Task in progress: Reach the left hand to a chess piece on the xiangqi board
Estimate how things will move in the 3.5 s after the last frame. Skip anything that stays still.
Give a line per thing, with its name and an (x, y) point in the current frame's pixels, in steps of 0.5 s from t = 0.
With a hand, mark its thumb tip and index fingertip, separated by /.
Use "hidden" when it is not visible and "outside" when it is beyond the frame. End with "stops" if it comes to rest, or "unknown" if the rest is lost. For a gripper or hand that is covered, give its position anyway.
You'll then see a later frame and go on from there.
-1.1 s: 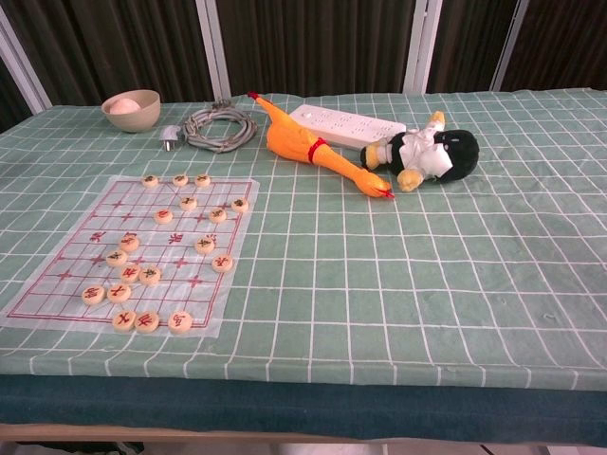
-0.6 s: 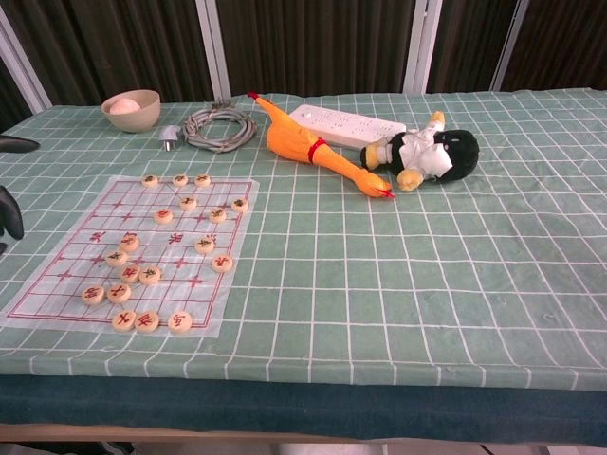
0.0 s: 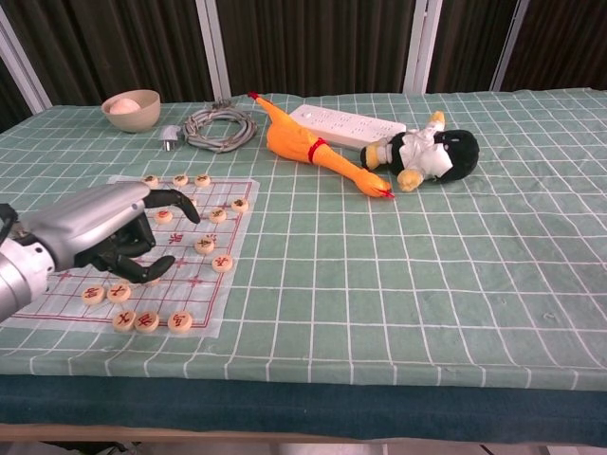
round wooden xiangqi piece with red character: (222, 264) (222, 264) (222, 264) (220, 264) (220, 253) (222, 242) (227, 243) (229, 245)
left robot hand: (174, 259)/(198, 222) (201, 265)/(220, 238) (212, 272)/(228, 248) (218, 275)/(230, 256) (221, 264)/(231, 247) (224, 252)/(233, 236) (229, 251)/(242, 227) (221, 239)/(243, 189)

